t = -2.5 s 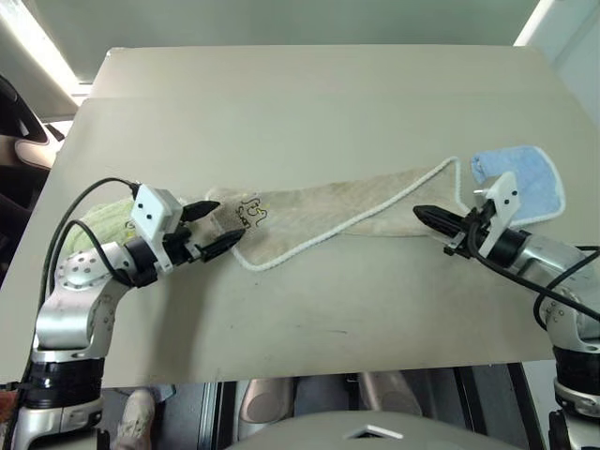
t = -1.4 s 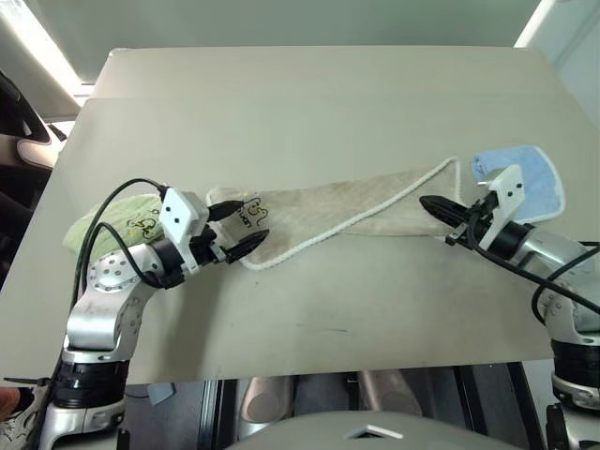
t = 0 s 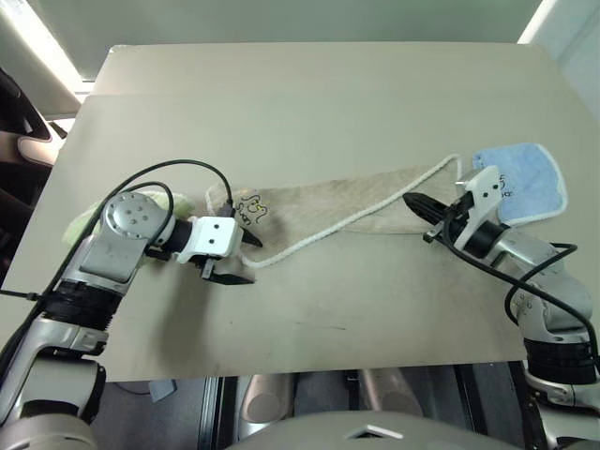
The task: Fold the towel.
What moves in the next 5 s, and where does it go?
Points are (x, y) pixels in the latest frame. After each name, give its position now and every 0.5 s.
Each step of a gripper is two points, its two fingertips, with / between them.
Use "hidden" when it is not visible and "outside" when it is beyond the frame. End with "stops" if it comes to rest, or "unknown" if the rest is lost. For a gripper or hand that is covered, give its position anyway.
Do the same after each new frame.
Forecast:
beige towel: (337, 210) (337, 208) (333, 212) (332, 212) (332, 212) (332, 212) (331, 212) (329, 212) (330, 211) (336, 207) (333, 86)
left gripper: (263, 247)/(254, 282) (262, 259)/(262, 262) (247, 269)/(246, 274) (244, 259)/(242, 288) (250, 261)/(246, 285) (250, 267)/(248, 278) (241, 265)/(240, 270) (233, 266)/(232, 270) (238, 263)/(237, 268) (249, 220)/(249, 225) (182, 38)/(185, 41)
right gripper: (404, 194)/(403, 198) (407, 188)/(407, 192) (431, 161)/(430, 165) (454, 157)/(454, 161) (443, 162)/(443, 167) (438, 167)/(439, 171) (449, 161)/(449, 171) (450, 151)/(445, 173) (445, 157)/(444, 170) (447, 157)/(449, 163) (509, 47)/(508, 55)

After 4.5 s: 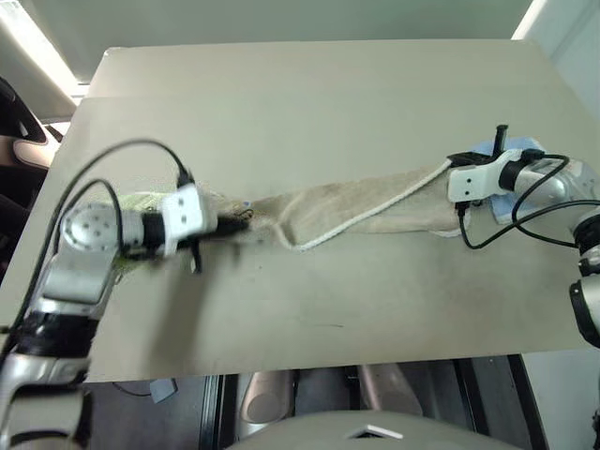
beige towel: (336, 207) (333, 86) (335, 157) (333, 194) (326, 186) (325, 184) (326, 185) (326, 185) (326, 185) (326, 185) (333, 184)
left gripper: (249, 220)/(249, 225) (182, 38)/(185, 41) (197, 145)/(199, 149) (196, 197)/(198, 200) (195, 167)/(197, 170) (193, 152)/(209, 165) (178, 139)/(216, 169) (211, 115)/(239, 159) (261, 173)/(272, 220) (277, 189)/(285, 235) (282, 192)/(291, 238)
right gripper: (447, 157)/(449, 163) (509, 47)/(508, 55) (485, 164)/(482, 172) (481, 201)/(477, 209) (459, 172)/(456, 178) (460, 152)/(450, 171) (476, 128)/(455, 170) (440, 183)/(440, 187) (414, 200)/(422, 212) (423, 185)/(432, 217) (409, 180)/(416, 202)

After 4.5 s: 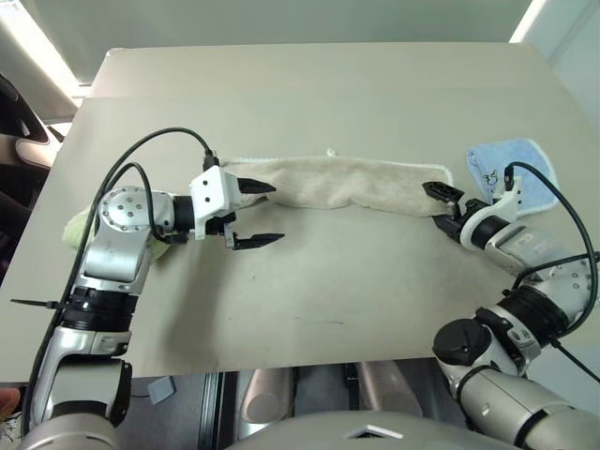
beige towel: (326, 185) (333, 184) (340, 183) (337, 184) (331, 185) (330, 186) (329, 188) (326, 188) (326, 189) (329, 189) (332, 190)
left gripper: (277, 189)/(285, 235) (282, 192)/(291, 238) (287, 195)/(296, 240) (293, 196)/(304, 241) (284, 200)/(303, 237) (279, 196)/(304, 207) (288, 199)/(291, 202) (272, 188)/(269, 212) (264, 192)/(260, 214) (261, 194)/(260, 212) (258, 196)/(260, 209)
right gripper: (423, 185)/(432, 217) (409, 180)/(416, 202) (395, 175)/(400, 187) (361, 184)/(364, 188) (373, 173)/(360, 188) (382, 161)/(383, 166) (378, 173)/(379, 178) (390, 133)/(390, 138) (396, 130)/(395, 135) (396, 150)/(395, 154) (396, 169)/(395, 173)

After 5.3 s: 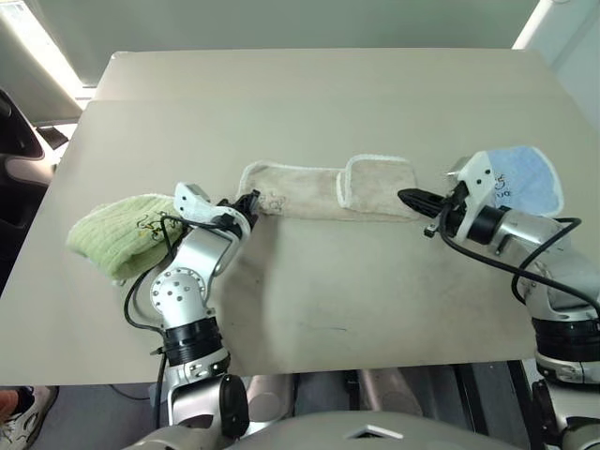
beige towel: (333, 190) (366, 178) (384, 186) (388, 191) (389, 192) (388, 193) (387, 193) (387, 193) (386, 193) (381, 194) (405, 177)
left gripper: (257, 191)/(260, 199) (331, 137)/(335, 142) (399, 183)/(403, 187) (394, 156)/(427, 164) (376, 163)/(395, 169) (364, 186)/(367, 189) (343, 165)/(346, 168) (319, 137)/(323, 139) (316, 150)/(320, 153) (317, 157)/(321, 160) (320, 159)/(323, 162)
right gripper: (398, 191)/(397, 195) (417, 183)/(416, 187) (452, 165)/(451, 169) (460, 156)/(459, 160) (425, 168)/(424, 171) (397, 185)/(397, 190) (407, 185)/(407, 189) (414, 181)/(418, 192) (402, 190)/(416, 208) (391, 194)/(401, 206) (416, 173)/(421, 182)

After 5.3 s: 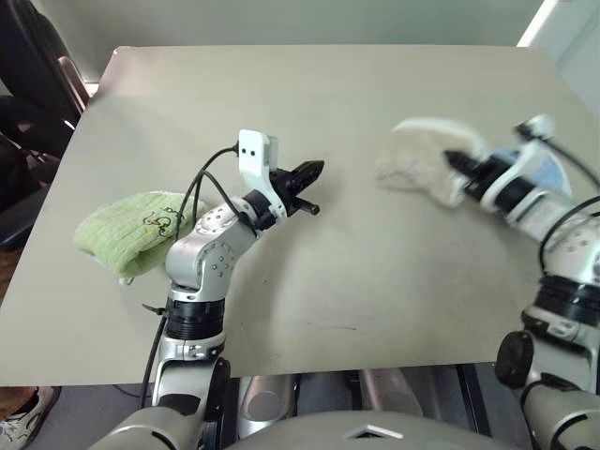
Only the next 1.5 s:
beige towel: (432, 159) (532, 136) (531, 169) (531, 170)
left gripper: (322, 161)/(324, 164) (327, 164)/(330, 167) (332, 167)/(335, 170) (333, 168)/(336, 171)
right gripper: (444, 152)/(450, 161) (548, 135)/(550, 147) (557, 164)/(555, 182) (574, 148)/(568, 176)

